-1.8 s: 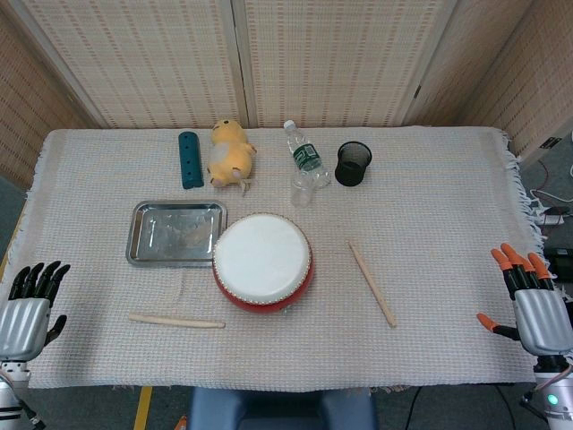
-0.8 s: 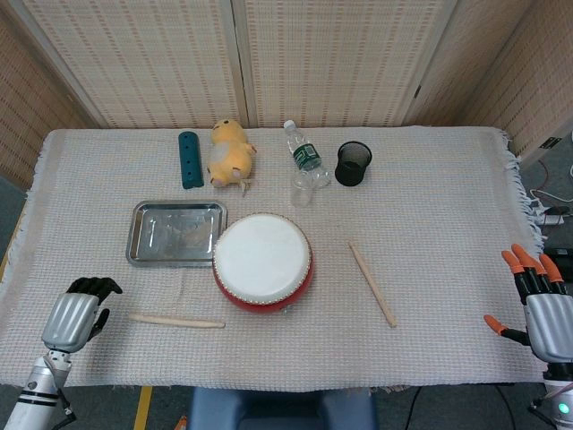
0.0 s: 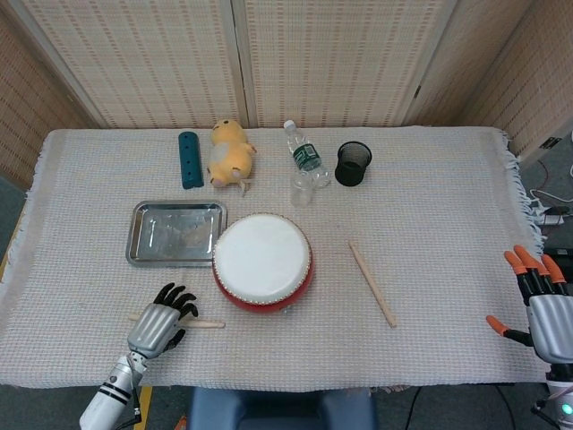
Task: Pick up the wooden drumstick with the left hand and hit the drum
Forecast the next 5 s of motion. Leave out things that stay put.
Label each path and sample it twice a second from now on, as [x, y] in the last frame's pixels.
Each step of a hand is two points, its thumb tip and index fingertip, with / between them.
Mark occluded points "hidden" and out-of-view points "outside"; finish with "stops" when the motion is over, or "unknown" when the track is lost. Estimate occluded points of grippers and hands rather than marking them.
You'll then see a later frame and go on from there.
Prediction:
wooden drumstick: [176, 321] [176, 321] [176, 321] [185, 316] [177, 311] [170, 306] [166, 306] [162, 304] [165, 311] [172, 315] [177, 318]
left hand: [184, 331]/[197, 315] [189, 332]/[201, 320] [193, 326]/[202, 320] [195, 328]/[203, 322] [185, 318]/[194, 302] [174, 309]/[187, 289] [164, 307]/[186, 300] [159, 305]/[185, 302] [157, 304]/[182, 306] [183, 319]/[197, 318] [201, 335]/[208, 328]

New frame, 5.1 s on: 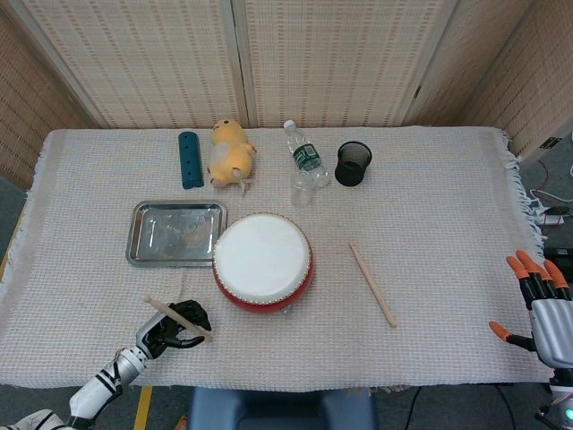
wooden drumstick: [178, 318] [176, 325] [187, 321] [196, 319] [192, 318] [184, 323] [187, 334] [190, 337] [186, 329] [191, 288] [205, 247]
left hand: [203, 338]/[209, 330] [212, 344]/[204, 340] [220, 347]/[199, 344] [224, 346]/[196, 346] [220, 336]/[193, 341] [213, 333]/[187, 345] [212, 338]/[188, 352] [211, 339]/[188, 354] [206, 332]/[183, 343] [196, 289]/[181, 298] [201, 248]/[190, 257]

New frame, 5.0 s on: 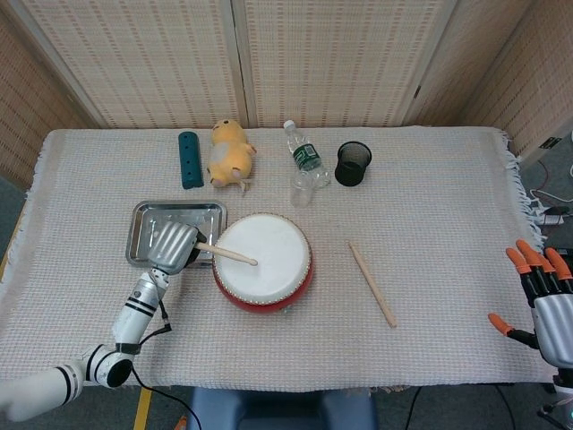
wooden drumstick: [205, 247] [207, 242] [205, 243] [208, 243] [207, 233] [209, 237] [207, 241] [202, 230] [205, 239] [204, 237] [182, 222]
left hand: [201, 248]/[190, 257] [205, 242]/[193, 251] [202, 242]/[192, 250] [205, 242]/[194, 251] [204, 234]/[192, 243] [205, 237]/[194, 246] [204, 240]/[193, 249] [201, 232]/[189, 241] [201, 238]/[190, 247] [201, 238]/[189, 247] [177, 224]/[166, 232]

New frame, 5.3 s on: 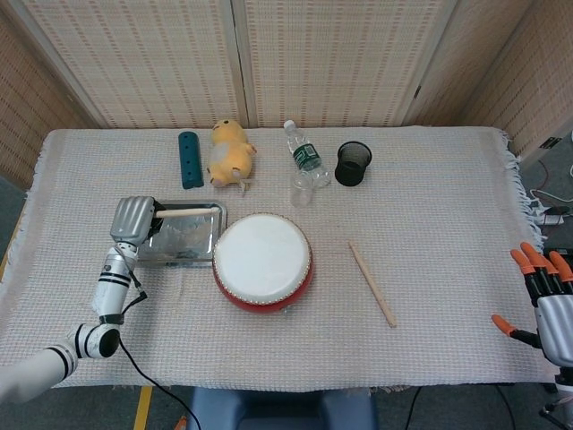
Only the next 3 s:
wooden drumstick: [169, 213] [178, 217] [184, 221] [185, 225] [185, 230] stops
left hand: [163, 216]/[152, 223] [170, 219]/[162, 222] [176, 223]/[181, 215] [179, 227]/[192, 203] [179, 234]/[194, 194] [176, 238]/[190, 190] [147, 234]/[155, 193]

